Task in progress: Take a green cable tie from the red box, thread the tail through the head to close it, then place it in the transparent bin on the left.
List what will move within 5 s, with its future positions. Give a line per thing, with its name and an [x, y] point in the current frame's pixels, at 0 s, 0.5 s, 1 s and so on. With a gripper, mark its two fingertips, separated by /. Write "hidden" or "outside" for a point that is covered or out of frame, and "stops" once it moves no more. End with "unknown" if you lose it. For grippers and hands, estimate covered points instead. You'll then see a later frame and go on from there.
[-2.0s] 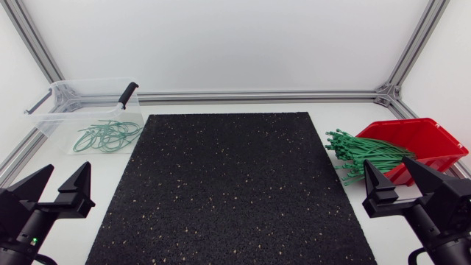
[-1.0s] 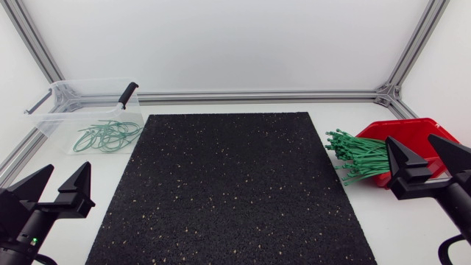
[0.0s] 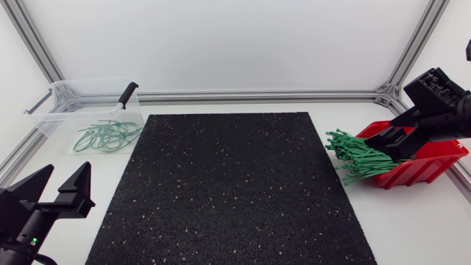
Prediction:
robot's right gripper: [361, 145]/[388, 125] [371, 186]/[375, 154] [376, 220]/[367, 185] [370, 215]/[361, 183] [368, 204]/[360, 173] [370, 206]/[362, 175] [369, 212]/[360, 181] [366, 206]/[359, 174] [367, 205]/[361, 178] [366, 196]/[363, 185] [364, 188]/[363, 183]

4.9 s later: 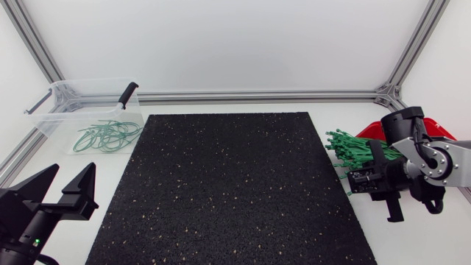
green cable tie: [379, 174] [378, 174] [378, 174] [378, 175] [382, 171] [395, 141] [356, 176] [304, 210] [263, 208] [256, 203] [259, 204]
robot's left gripper: [60, 165]/[99, 164] [60, 165]/[99, 164] [60, 165]/[99, 164] [60, 165]/[99, 164] [60, 165]/[99, 164] [60, 165]/[99, 164] [61, 165]/[99, 164] [64, 165]/[103, 165] [76, 162]/[113, 168] [81, 145]/[110, 149] [120, 130]/[136, 132]
robot's right gripper: [364, 188]/[363, 183] [362, 185]/[361, 181] [368, 189]/[364, 177] [362, 186]/[361, 183] [359, 174]/[359, 173] [366, 111]/[366, 111] [319, 154]/[319, 154] [269, 195]/[269, 195] [232, 180]/[232, 180] [233, 171]/[233, 171] [239, 167]/[239, 167]

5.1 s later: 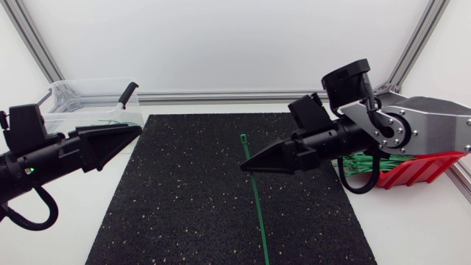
green cable tie: [258, 205] [259, 206] [259, 204] [262, 203] [262, 205] [261, 204] [258, 202] [256, 200] [255, 198] [253, 196] [249, 189]
robot's left gripper: [130, 127]/[144, 130] [186, 136]/[189, 153] [233, 154]/[235, 172] [248, 152]/[251, 167] [253, 149]/[255, 158] [256, 150]/[258, 155] [258, 148]/[259, 152] [258, 146]/[259, 148] [256, 143]/[256, 143] [254, 139]/[254, 139] [247, 127]/[247, 127]
robot's right gripper: [238, 169]/[238, 169] [238, 171]/[238, 171] [239, 168]/[239, 168] [242, 168]/[242, 168] [242, 171]/[242, 171] [242, 169]/[242, 169] [240, 162]/[240, 162] [241, 164]/[241, 164] [241, 162]/[241, 162] [238, 161]/[238, 161] [248, 170]/[247, 165]

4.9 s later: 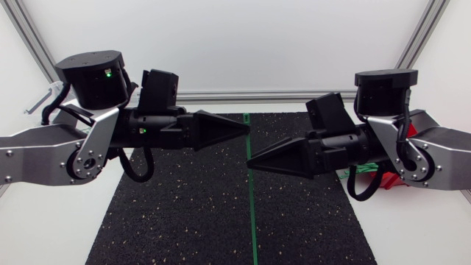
green cable tie: [251, 191] [239, 184] [238, 188] [238, 191] [235, 192] [231, 191] [231, 191] [230, 191] [227, 190] [225, 190] [220, 190]
robot's left gripper: [251, 131]/[251, 132] [235, 120]/[236, 120] [236, 126]/[236, 126] [238, 133]/[238, 133] [238, 132]/[238, 132] [234, 131]/[234, 131] [234, 133]/[234, 133] [234, 131]/[234, 131] [231, 129]/[231, 129] [228, 128]/[228, 128] [224, 123]/[224, 123]
robot's right gripper: [244, 165]/[243, 161] [252, 185]/[253, 169] [260, 174]/[269, 149] [268, 182]/[276, 155] [272, 203]/[272, 169] [270, 201]/[264, 160] [282, 224]/[268, 179] [263, 194]/[259, 149] [253, 198]/[241, 174] [235, 215]/[219, 206] [227, 232]/[211, 229]

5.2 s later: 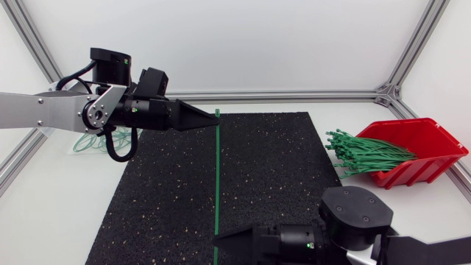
green cable tie: [217, 190] [216, 190] [217, 190] [222, 190] [227, 187] [229, 187] [228, 191] [228, 195] [229, 198] [229, 201] [227, 191]
robot's left gripper: [220, 123]/[220, 123] [219, 123]/[219, 123] [219, 123]/[219, 123] [220, 124]/[220, 124] [222, 124]/[222, 124] [225, 126]/[225, 126] [225, 126]/[225, 126] [228, 128]/[228, 128] [230, 129]/[230, 129] [240, 137]/[240, 137] [236, 135]/[236, 135]
robot's right gripper: [224, 241]/[209, 240] [216, 256]/[208, 258] [213, 257]/[212, 257] [214, 246]/[214, 246] [215, 237]/[215, 237] [219, 232]/[219, 232] [223, 257]/[223, 257] [225, 257]/[225, 257] [215, 258]/[215, 258] [217, 229]/[217, 229] [201, 196]/[201, 196]

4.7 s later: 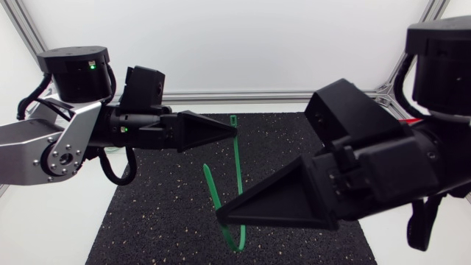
green cable tie: [230, 202] [226, 184] [232, 152] [233, 152] stops
robot's left gripper: [238, 134]/[238, 134] [234, 131]/[234, 131] [229, 128]/[229, 128] [229, 124]/[229, 124] [230, 122]/[230, 122] [229, 123]/[229, 123] [229, 122]/[229, 122] [229, 122]/[229, 122] [231, 123]/[231, 123] [229, 122]/[229, 122] [230, 119]/[230, 119]
robot's right gripper: [212, 220]/[212, 220] [199, 178]/[199, 178] [214, 116]/[214, 116] [217, 115]/[217, 115] [218, 116]/[218, 116] [218, 116]/[218, 116] [216, 118]/[216, 118] stops

